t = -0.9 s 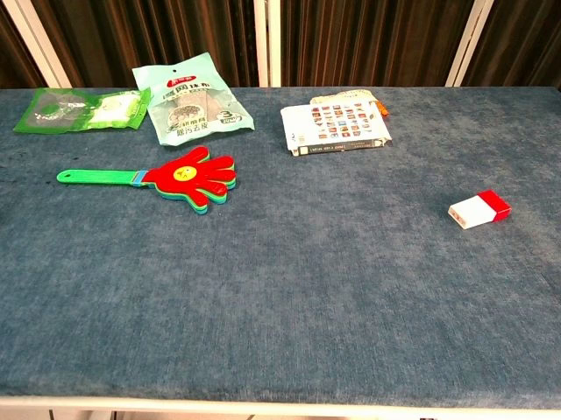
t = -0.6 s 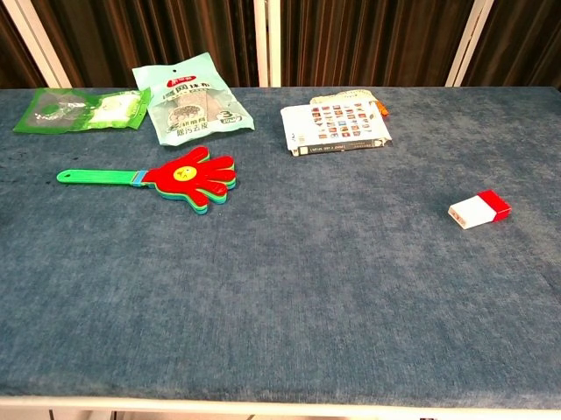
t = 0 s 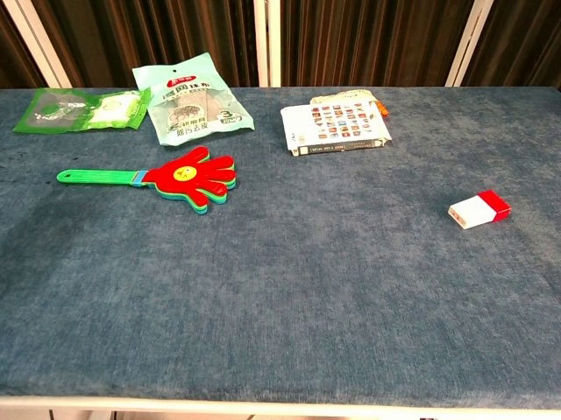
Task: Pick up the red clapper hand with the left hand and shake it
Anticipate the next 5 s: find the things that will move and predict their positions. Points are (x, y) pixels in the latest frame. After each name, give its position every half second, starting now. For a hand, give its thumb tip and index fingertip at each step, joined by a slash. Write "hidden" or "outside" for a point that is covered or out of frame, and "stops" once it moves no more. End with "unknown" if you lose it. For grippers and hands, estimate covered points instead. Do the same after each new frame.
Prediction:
red hand-shaped clapper with green handle: (161, 178) (161, 178) (161, 178) (161, 178) (161, 178) (165, 166) (163, 152) (150, 133) (136, 96) (121, 66) (40, 13)
left five-fingered robot hand: outside (89, 191)/(131, 109) (125, 197)/(155, 144) (131, 193)/(153, 154) (133, 192)/(146, 165) (135, 175)/(143, 152) (131, 158)/(134, 134) (127, 150)/(122, 117) (132, 142)/(110, 93) (124, 112)/(99, 81) (80, 35)/(70, 19)

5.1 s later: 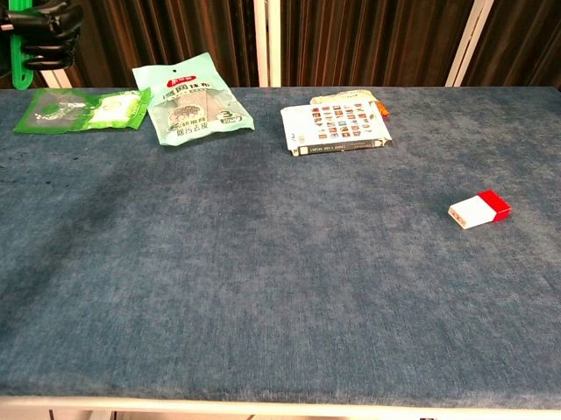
red hand-shaped clapper with green handle: (20, 2) (93, 82) (48, 3) (24, 23) (131, 128) (94, 18) (2, 2) (146, 166) (175, 164) (189, 154) (200, 187)
left five-fingered robot hand: (70, 18)/(63, 4) (88, 89)/(87, 68) (77, 44)/(70, 18) (62, 27)/(52, 18) (107, 129)/(113, 105) (84, 63)/(86, 33) (42, 12)/(33, 0) (105, 163)/(122, 139) (140, 172)/(144, 147) (146, 168)/(151, 132) (139, 181)/(169, 108)

